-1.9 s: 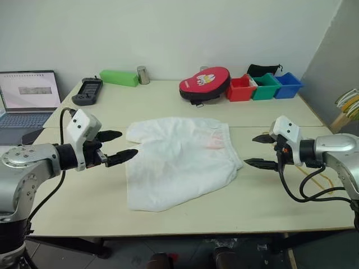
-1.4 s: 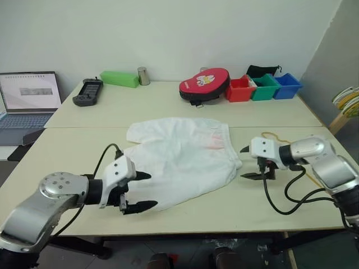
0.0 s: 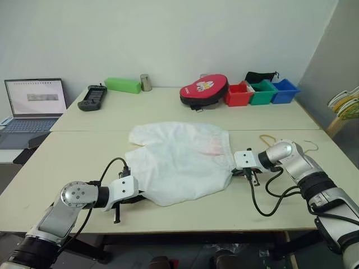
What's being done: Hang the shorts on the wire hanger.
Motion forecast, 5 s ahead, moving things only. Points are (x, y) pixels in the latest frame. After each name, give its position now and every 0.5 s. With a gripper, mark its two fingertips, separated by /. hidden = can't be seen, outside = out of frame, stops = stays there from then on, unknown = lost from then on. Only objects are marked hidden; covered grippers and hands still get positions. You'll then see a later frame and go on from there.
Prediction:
white shorts: (178, 162) (173, 135) (162, 101) (164, 123) (171, 145) (178, 168) (174, 180) (158, 186) (142, 191) (151, 187) (156, 185)
yellow wire hanger: (294, 157) (294, 156) (291, 155) (290, 154) (292, 155) (294, 156) (286, 153) (269, 146) (252, 139) (259, 141) (263, 143)
left gripper: (145, 192)/(146, 196) (129, 152)/(130, 155) (108, 102)/(109, 105) (110, 136)/(110, 139) (114, 164)/(115, 167) (119, 192)/(119, 196) (140, 192)/(141, 200) (186, 163)/(192, 180) (231, 142)/(241, 167) (216, 138)/(229, 161) (205, 135)/(219, 156)
right gripper: (232, 171)/(232, 174) (225, 146)/(226, 149) (212, 106)/(212, 109) (209, 147)/(209, 150) (220, 178)/(220, 182) (231, 209)/(231, 214) (250, 207)/(248, 214) (286, 171)/(275, 183) (307, 142)/(290, 157) (292, 146)/(280, 156) (281, 150)/(275, 156)

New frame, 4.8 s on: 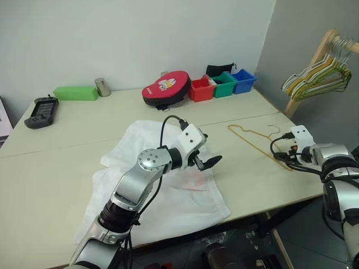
yellow wire hanger: (263, 142) (264, 143) (261, 137) (227, 106) (196, 99) (190, 97) (189, 100) (190, 109) (191, 124) (192, 129) (193, 130)
left gripper: (208, 136)/(222, 157) (201, 135)/(215, 156) (187, 123)/(202, 142) (168, 106)/(180, 125) (166, 113)/(172, 132) (166, 125)/(170, 137) (164, 128)/(164, 131) (159, 125)/(159, 128) (162, 125)/(162, 128) (164, 127)/(164, 129) (165, 122)/(166, 130)
right gripper: (283, 148)/(274, 155) (278, 154)/(277, 156) (281, 145)/(280, 147) (252, 104)/(252, 106) (222, 89)/(223, 91) (218, 84)/(218, 88) (216, 90)/(216, 98) (217, 108)/(214, 127) (225, 113)/(221, 134) (229, 125)/(229, 132) (228, 130)/(228, 133)

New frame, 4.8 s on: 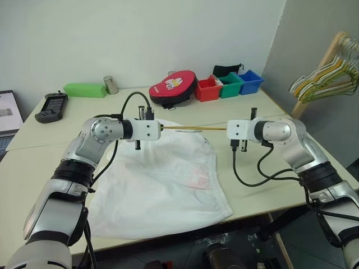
yellow wire hanger: (192, 129) (194, 132) (234, 159) (275, 186) (260, 193) (274, 201) (260, 201) (251, 206) (246, 199) (237, 183) (231, 166)
left gripper: (163, 126)/(163, 129) (169, 115)/(169, 132) (172, 139)/(178, 159) (176, 163)/(187, 187) (174, 161)/(186, 187) (174, 163)/(185, 188) (173, 165)/(183, 191) (173, 169)/(182, 196) stops
right gripper: (228, 128)/(228, 131) (228, 133)/(228, 136) (262, 183)/(262, 186) (295, 234)/(295, 237) (283, 245)/(283, 248) (297, 254)/(297, 257) (286, 259)/(286, 262) (273, 264)/(273, 267) (260, 248)/(261, 251) (244, 224)/(244, 227) (232, 202)/(233, 204)

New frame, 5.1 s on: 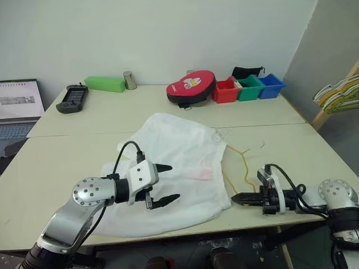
white shorts: (164, 178) (164, 164) (158, 164) (149, 169) (146, 170) (145, 171) (141, 175) (139, 176) (140, 176) (141, 176) (146, 177)
yellow wire hanger: (231, 163) (215, 117) (194, 122) (180, 122) (180, 123) (179, 124) (179, 141) (172, 129) (167, 124) (162, 127) (159, 141)
left gripper: (172, 168)/(180, 195) (155, 104)/(162, 134) (145, 85)/(149, 113) (155, 108)/(152, 131) (153, 113)/(151, 125) (153, 118)/(150, 122) (148, 134)/(146, 138) (141, 138)/(140, 141) (138, 139)/(138, 141) (137, 142)/(136, 144) (130, 152)/(129, 154)
right gripper: (231, 197)/(232, 200) (226, 155)/(227, 157) (222, 140)/(222, 142) (212, 136)/(211, 138) (212, 135)/(212, 137) (211, 132)/(210, 137) (231, 130)/(224, 152) (219, 151)/(213, 163) (202, 156)/(201, 162) (199, 156)/(200, 158) (205, 153)/(205, 156)

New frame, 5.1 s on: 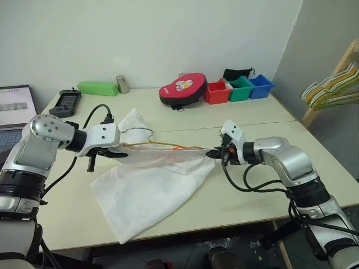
white shorts: (148, 177) (158, 173) (180, 170) (186, 171) (187, 172) (188, 173) (188, 173) (193, 173) (215, 179) (264, 172) (322, 153)
yellow wire hanger: (158, 144) (166, 146) (182, 143) (187, 143) (188, 145) (190, 146) (190, 145) (202, 143) (247, 149) (312, 137) (357, 115)
left gripper: (128, 154)/(127, 156) (136, 150)/(136, 152) (150, 148)/(149, 151) (155, 148)/(154, 150) (156, 148)/(155, 151) (156, 149)/(156, 151) (157, 145)/(157, 151) (160, 125)/(162, 145) (182, 113)/(187, 138) (239, 121)/(248, 148) (267, 122)/(281, 150)
right gripper: (206, 153)/(206, 155) (204, 150)/(205, 152) (206, 143)/(205, 152) (211, 141)/(208, 153) (213, 143)/(211, 153) (215, 145)/(215, 152) (216, 146)/(216, 149) (226, 150)/(226, 153) (260, 175)/(258, 178) (300, 180)/(299, 183) (338, 160)/(337, 163)

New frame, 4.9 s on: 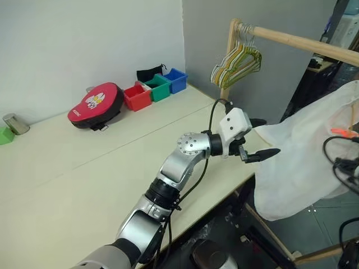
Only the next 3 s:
white shorts: (316, 152) (345, 155) (349, 163) (339, 171) (341, 174) (334, 168) (355, 193)
left gripper: (267, 122)/(281, 150) (266, 120)/(280, 148) (265, 120)/(279, 147) (265, 120)/(279, 149) (268, 123)/(281, 152) (228, 124)/(242, 146) (159, 122)/(186, 131)
right gripper: (338, 160)/(337, 163) outside outside outside outside (349, 127)/(318, 129) (266, 119)/(237, 124)

